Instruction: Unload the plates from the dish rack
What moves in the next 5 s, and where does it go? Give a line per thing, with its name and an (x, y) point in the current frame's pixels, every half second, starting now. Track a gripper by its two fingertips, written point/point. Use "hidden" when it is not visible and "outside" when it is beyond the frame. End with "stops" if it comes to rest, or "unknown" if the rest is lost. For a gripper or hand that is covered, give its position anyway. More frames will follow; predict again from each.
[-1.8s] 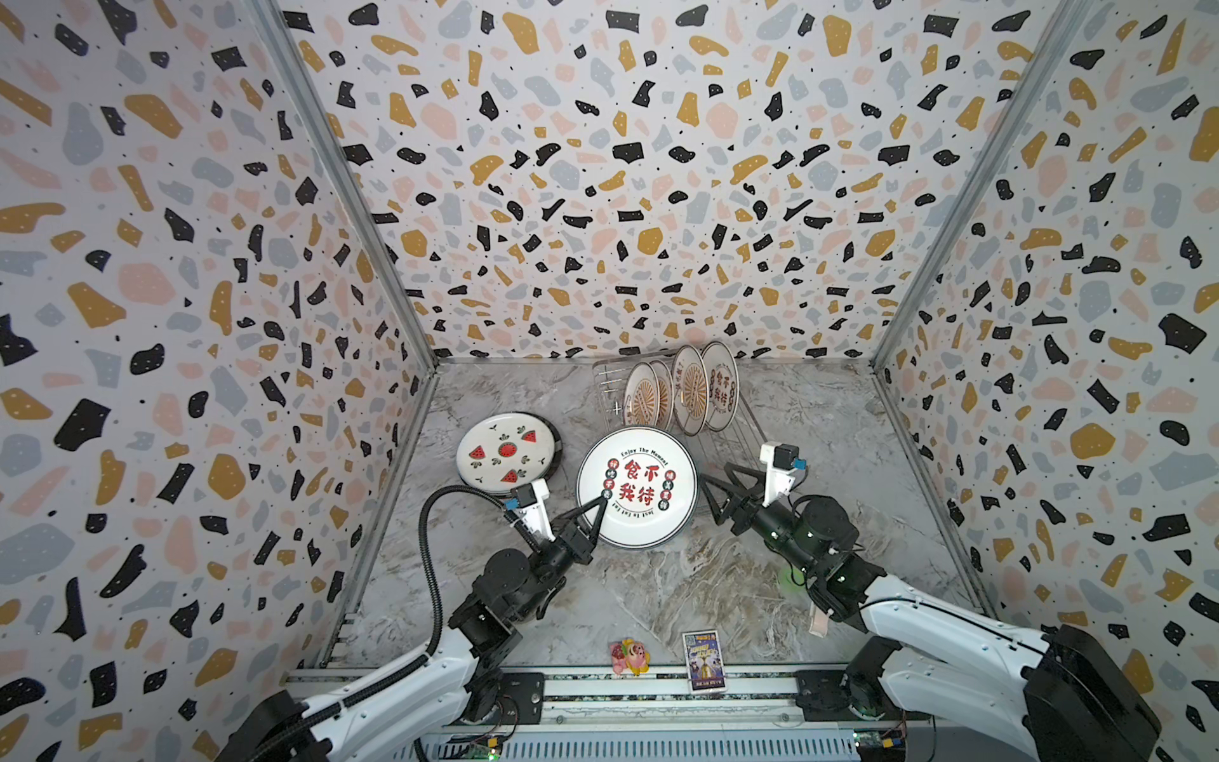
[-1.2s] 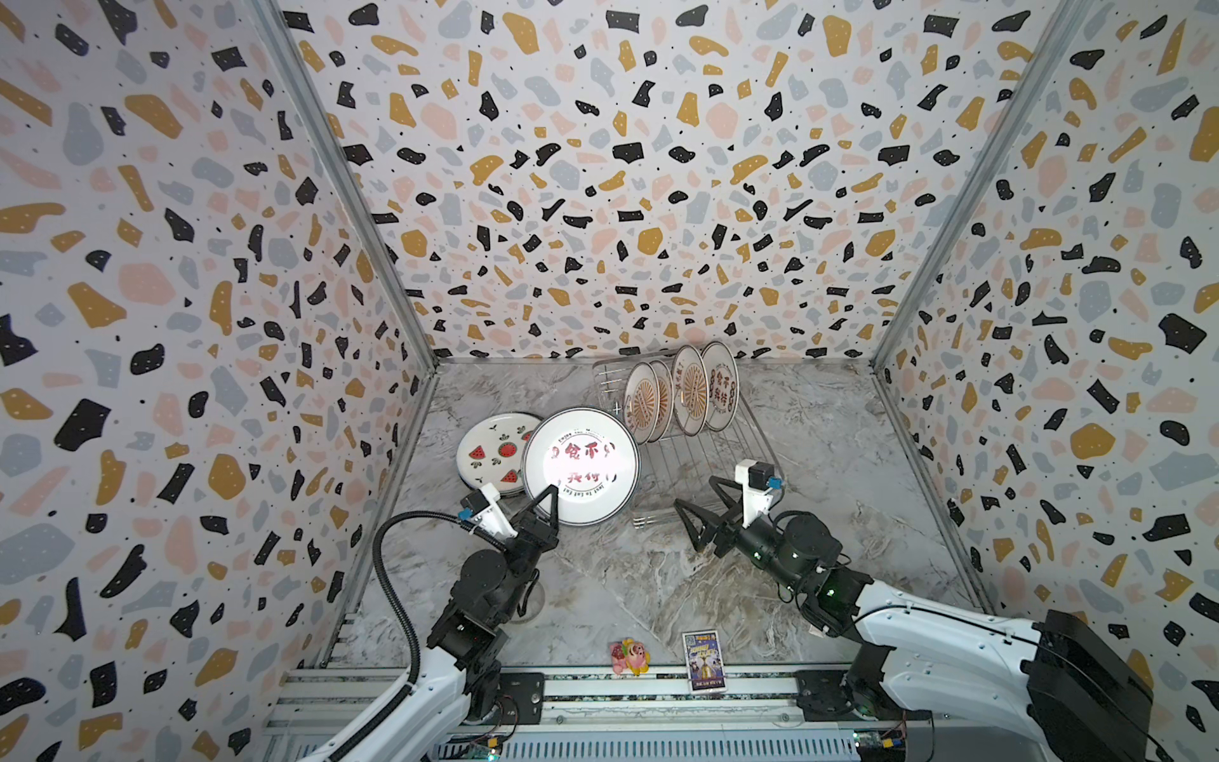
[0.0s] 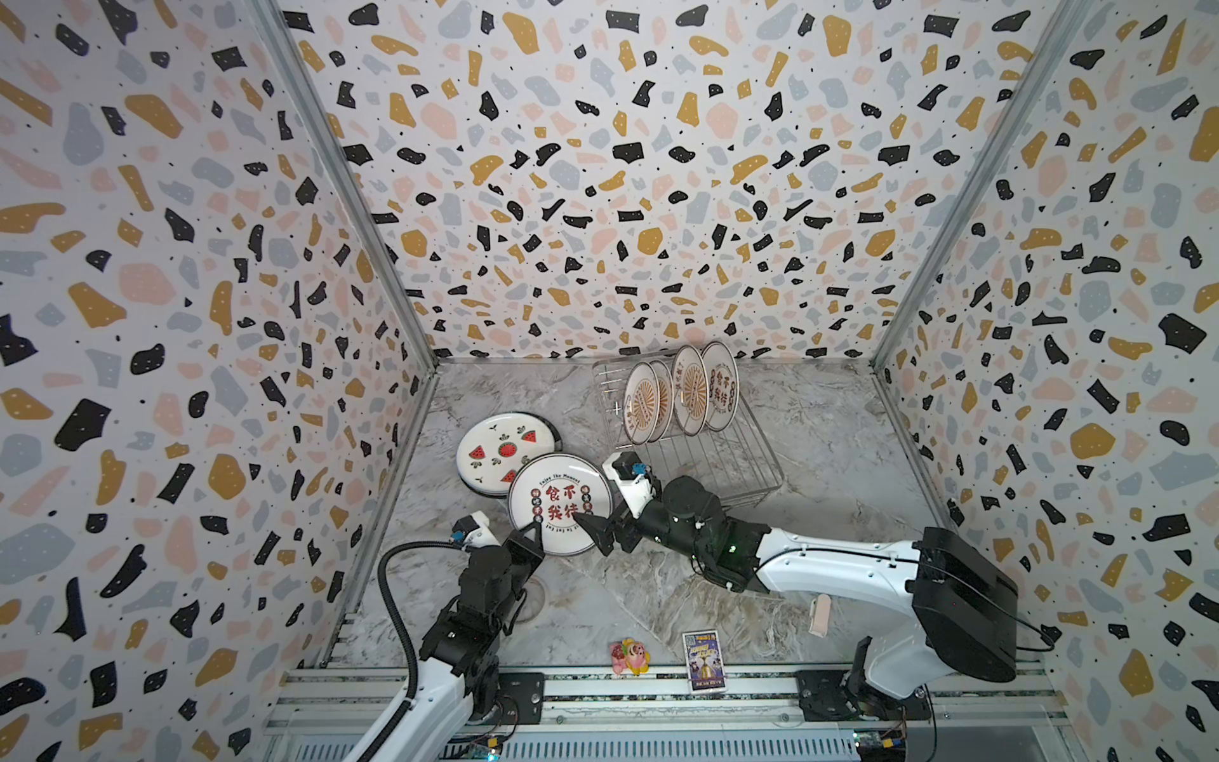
robot's left gripper: (536, 527)/(538, 524) (540, 536)/(542, 534) (539, 542)/(541, 539) (539, 544)/(541, 541) (531, 547)/(538, 531) (522, 547)/(534, 525) (519, 544)/(537, 512) (511, 546)/(530, 513) (506, 548)/(526, 514) (507, 529)/(527, 497) (555, 495)/(585, 484)
robot's right gripper: (575, 513)/(610, 475) (566, 515)/(602, 478) (567, 516)/(603, 479) (566, 521)/(602, 484) (566, 519)/(602, 483) (566, 520)/(602, 484) (567, 520)/(603, 484) (567, 519)/(604, 483) (568, 518)/(605, 482) (587, 497)/(627, 463) (642, 443)/(684, 421)

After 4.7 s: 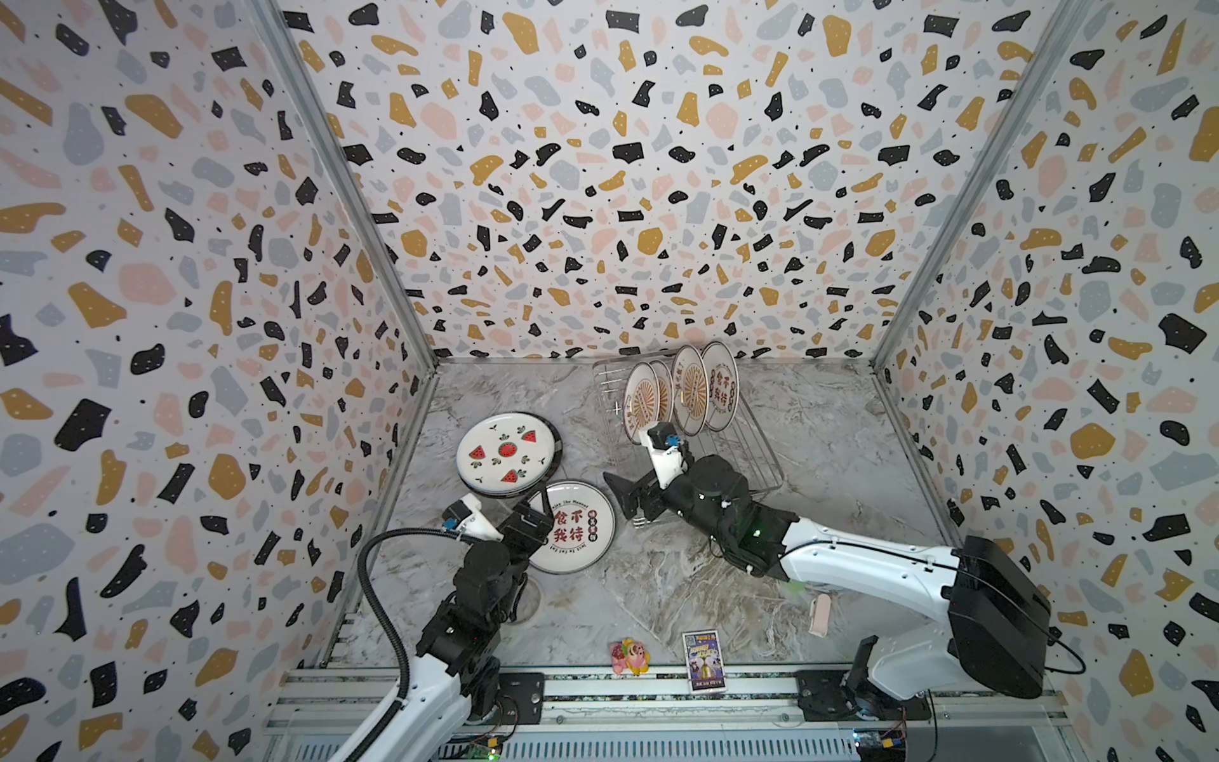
robot's left gripper: (519, 514)/(543, 487) (573, 481)/(606, 479) (603, 448)/(641, 456) (627, 442)/(667, 449) (632, 443)/(671, 451) (636, 442)/(674, 450) (638, 444)/(676, 452) (639, 442)/(676, 450) (634, 440)/(672, 448) (627, 442)/(665, 451) (619, 448)/(657, 457)
robot's right gripper: (607, 473)/(648, 443) (660, 430)/(700, 411) (687, 387)/(730, 380) (693, 376)/(723, 373) (698, 380)/(726, 377) (722, 367)/(748, 367) (720, 377)/(740, 376) (727, 379)/(735, 379) (728, 379)/(733, 379) (738, 369)/(744, 368) (754, 385)/(759, 385)

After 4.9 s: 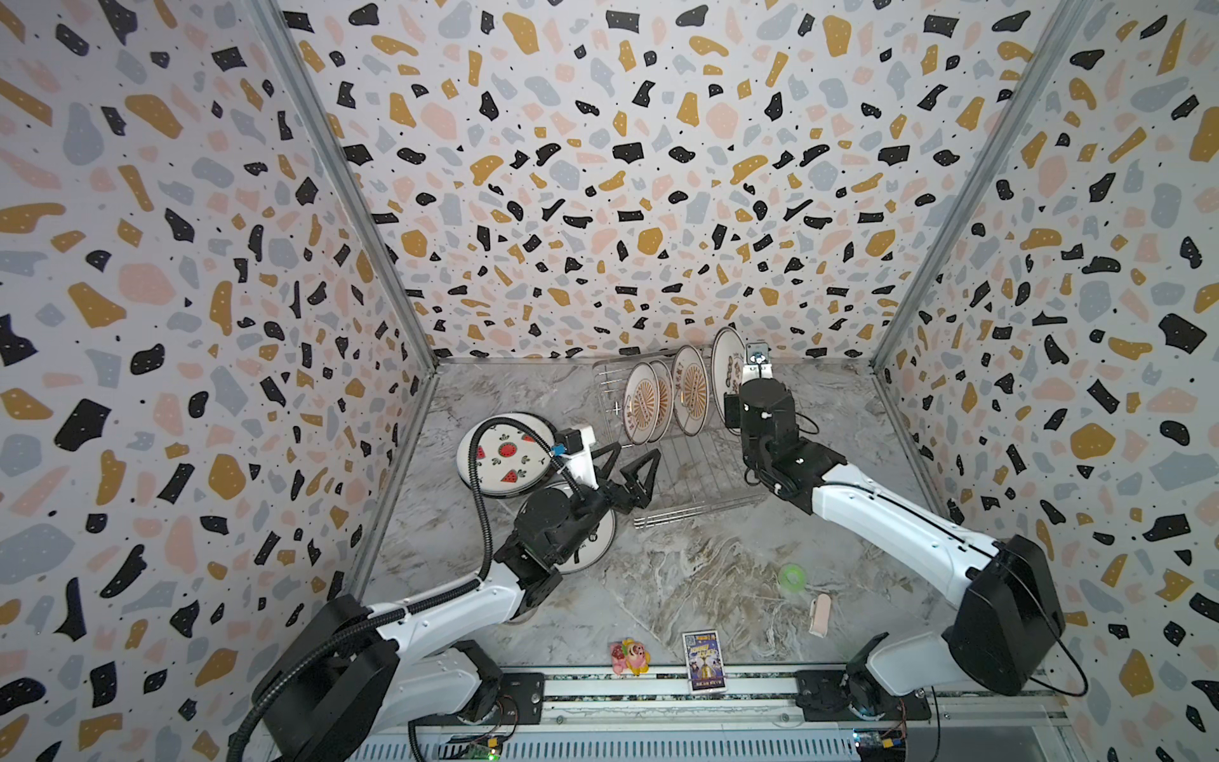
white plate with red characters: (729, 377) (734, 402) (728, 425) (708, 446) (689, 468) (678, 489) (665, 496) (655, 497) (647, 492) (635, 486) (583, 465)
robot's left gripper: (621, 445)/(659, 454) (615, 450)/(652, 459) (610, 458)/(648, 468) (609, 474)/(642, 491) (600, 486)/(628, 512) (621, 498)/(633, 513) (632, 504)/(635, 507) (627, 503)/(629, 505) (620, 500)/(622, 501) (604, 493)/(606, 494) (560, 482)/(562, 482)
robot's right gripper: (749, 377)/(755, 377) (758, 403)/(764, 403) (758, 427)/(764, 427) (739, 441)/(744, 440) (720, 458)/(722, 455) (707, 471)/(708, 468) (691, 480)/(692, 477) (681, 477)/(684, 472) (674, 483)/(688, 461) (679, 480)/(702, 454) (664, 478)/(699, 458)

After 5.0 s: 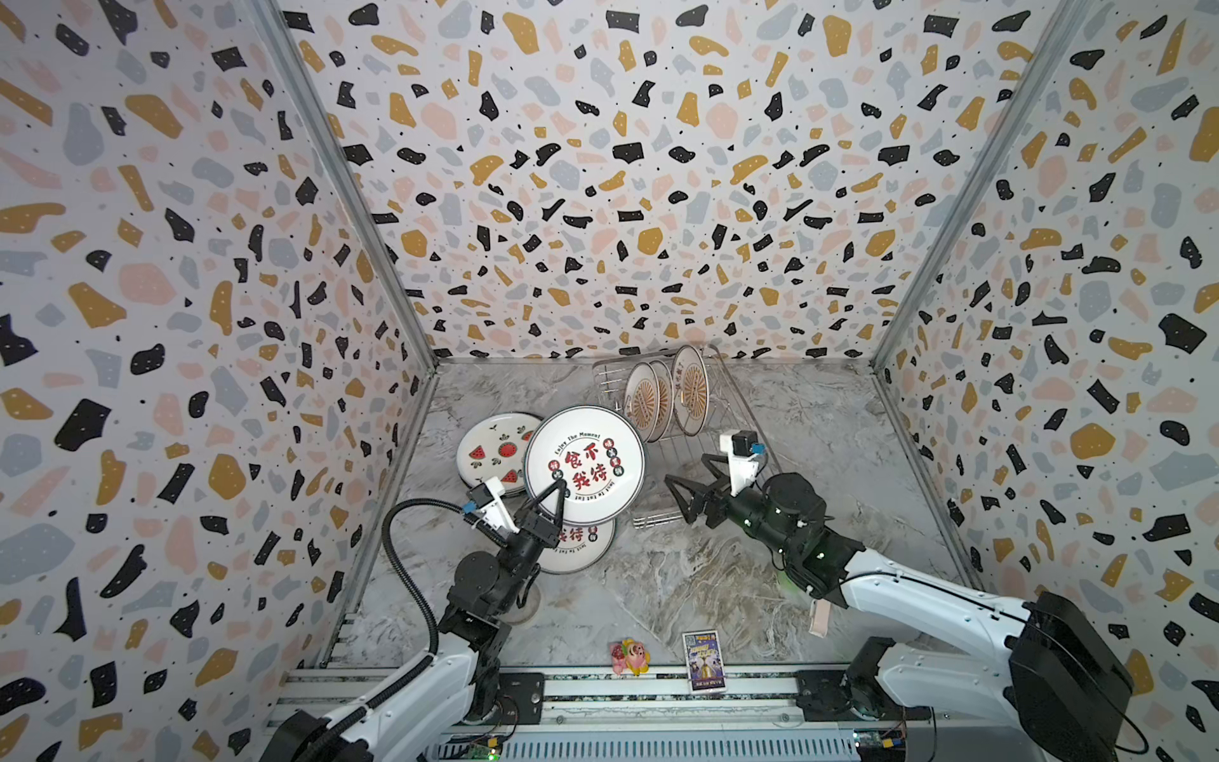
white plate with red characters: (585, 465) (564, 463) (560, 491) (561, 510) (561, 524) (559, 524) (557, 524) (559, 524) stops
robot's left gripper: (562, 483)/(564, 483) (544, 485)/(545, 484) (540, 513)/(541, 510) (543, 539)/(545, 536) (542, 545)/(543, 542) (533, 549)/(540, 530) (517, 543)/(526, 525) (509, 543)/(519, 526) (514, 545)/(523, 531) (502, 543)/(522, 513) (516, 506)/(546, 477)
robot's right gripper: (667, 477)/(702, 458) (633, 494)/(668, 465) (617, 495)/(653, 465) (613, 495)/(650, 465) (614, 494)/(650, 464) (613, 494)/(650, 464) (614, 492)/(651, 462) (614, 491)/(652, 461) (615, 490)/(653, 461) (619, 492)/(657, 463) (656, 446)/(697, 429)

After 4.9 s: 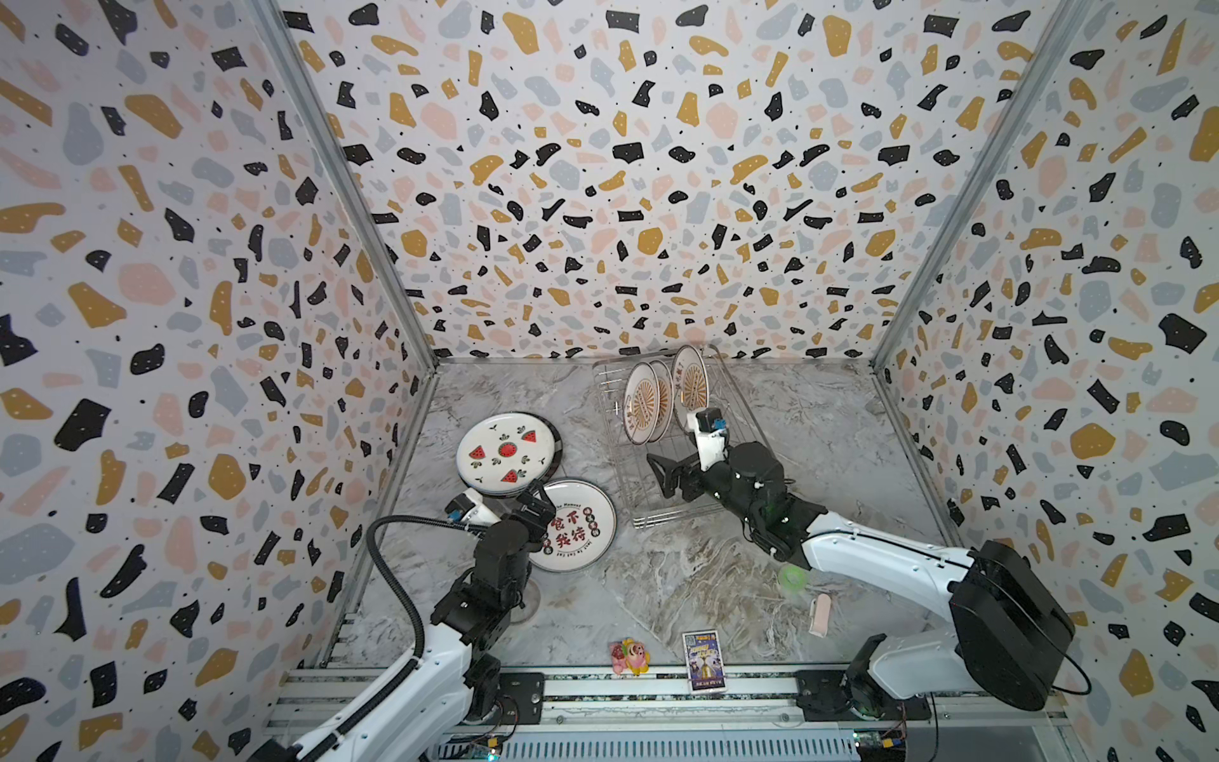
plate with orange sunburst: (689, 389) (689, 389) (689, 389) (688, 389) (688, 387) (688, 383) (704, 373) (723, 396) (715, 434) (694, 469) (686, 474)
robot's left gripper: (509, 514)/(537, 482) (556, 464)/(591, 455) (592, 435)/(627, 435) (603, 444)/(636, 442) (604, 442)/(636, 439) (595, 443)/(627, 442) (590, 447)/(622, 448) (597, 454)/(628, 462) (593, 470)/(626, 481) (607, 486)/(637, 505) (627, 498)/(645, 509)
robot's right gripper: (649, 456)/(689, 436) (694, 406)/(734, 399) (688, 367)/(718, 364) (691, 376)/(704, 374) (702, 375)/(706, 374) (700, 373)/(704, 372) (722, 355)/(727, 355) (749, 385)/(754, 384) (756, 421)/(760, 420) (729, 452)/(731, 450) (720, 455)/(723, 452)

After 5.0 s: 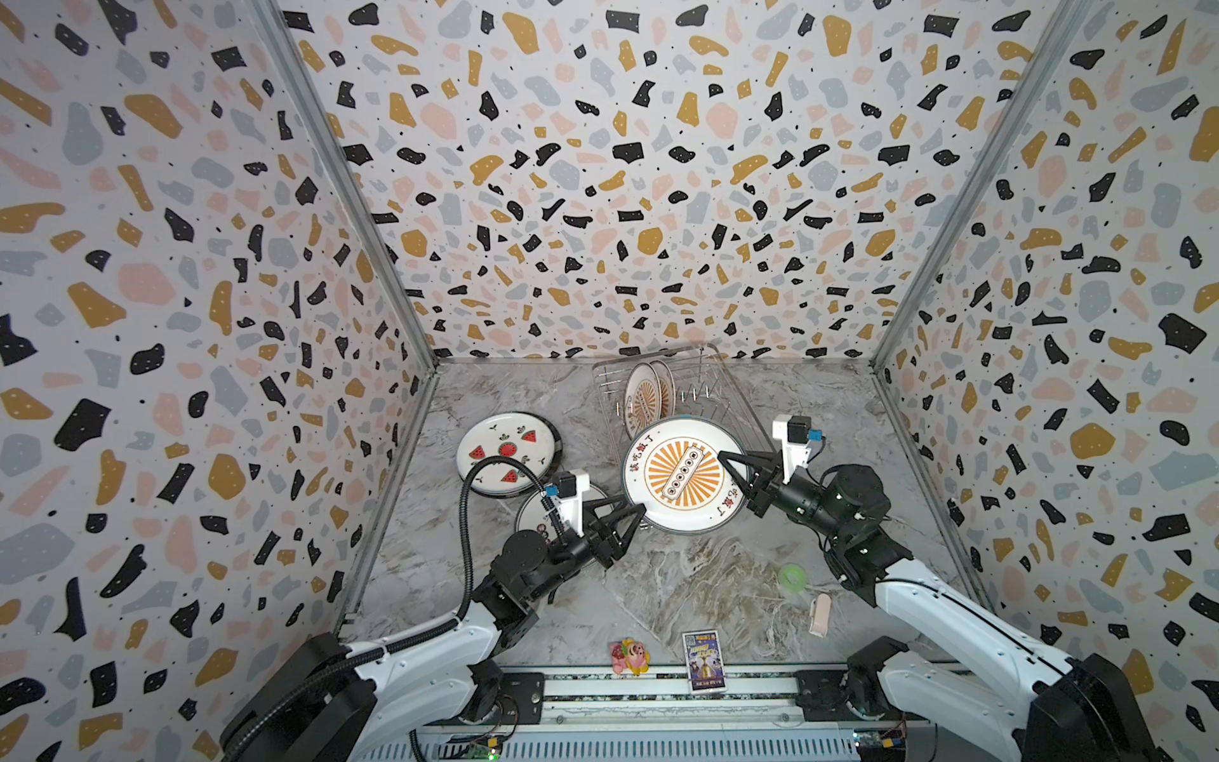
plate with orange sunburst: (686, 474) (684, 476) (682, 478) (680, 480) (669, 474) (659, 469) (609, 460) (558, 451) (556, 471) (563, 499) (564, 506)
robot's left gripper: (628, 498)/(644, 508) (636, 499)/(641, 501) (638, 496)/(639, 497) (635, 498)/(636, 498) (627, 496)/(629, 497) (617, 492)/(618, 492) (580, 489)/(581, 489) (539, 495)/(540, 494) (536, 513)/(537, 512) (542, 542)/(543, 539) (545, 547)/(545, 545)
robot's right gripper: (720, 455)/(722, 453) (715, 459)/(717, 457) (714, 459)/(716, 456) (697, 482)/(715, 452) (703, 471)/(728, 447) (692, 505)/(722, 481) (676, 512)/(709, 485) (644, 523)/(677, 489) (635, 533)/(663, 495) (622, 531)/(651, 493) (618, 529)/(648, 491)

